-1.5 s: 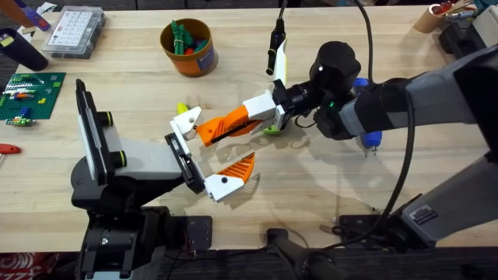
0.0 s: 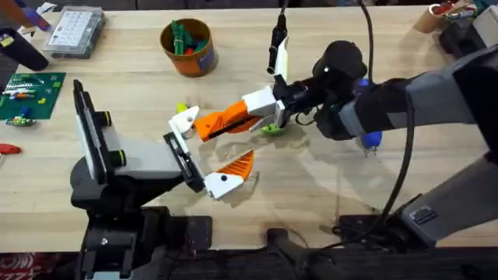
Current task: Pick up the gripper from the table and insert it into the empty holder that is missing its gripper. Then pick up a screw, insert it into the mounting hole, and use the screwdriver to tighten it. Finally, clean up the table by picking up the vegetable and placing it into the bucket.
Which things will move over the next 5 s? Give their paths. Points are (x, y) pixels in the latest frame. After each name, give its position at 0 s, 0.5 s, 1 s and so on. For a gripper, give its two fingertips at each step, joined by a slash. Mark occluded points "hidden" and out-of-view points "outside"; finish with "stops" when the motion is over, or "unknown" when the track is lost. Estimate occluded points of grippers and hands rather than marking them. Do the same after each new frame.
orange gripper finger: (217, 126) (216, 126) (215, 125) (212, 124) (210, 124) (209, 123) (208, 122) (207, 121) stops
robot's right gripper: (224, 121)/(224, 121) (224, 122)/(224, 122) (222, 121)/(222, 121) (219, 121)/(219, 121) (216, 122)/(216, 122) (213, 120)/(213, 120) (211, 118)/(211, 118) (210, 115)/(210, 115) (207, 114)/(207, 114) stops

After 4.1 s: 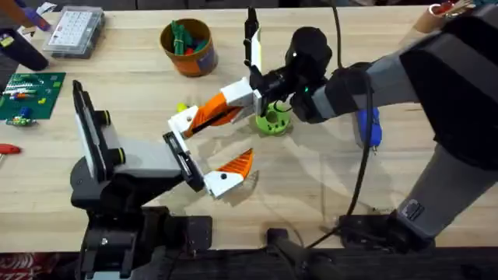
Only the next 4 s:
robot's right gripper: (206, 114)/(206, 114) (204, 115)/(204, 115) (204, 115)/(204, 115) (204, 115)/(204, 115) (200, 110)/(205, 121) (194, 105)/(204, 127) (201, 85)/(209, 107) (246, 60)/(251, 81) (288, 85)/(307, 90)

